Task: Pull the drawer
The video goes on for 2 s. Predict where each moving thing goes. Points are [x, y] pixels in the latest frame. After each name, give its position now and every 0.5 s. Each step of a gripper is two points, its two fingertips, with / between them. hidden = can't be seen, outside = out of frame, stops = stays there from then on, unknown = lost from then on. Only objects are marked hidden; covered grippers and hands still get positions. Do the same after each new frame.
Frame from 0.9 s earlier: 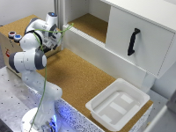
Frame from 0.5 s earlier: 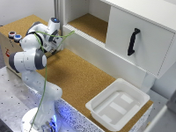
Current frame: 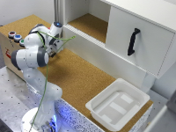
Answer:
robot gripper: [46, 57]/[42, 53] [47, 57]/[43, 55] [47, 57]/[44, 55] [47, 57]/[45, 55] [47, 57]/[45, 56]

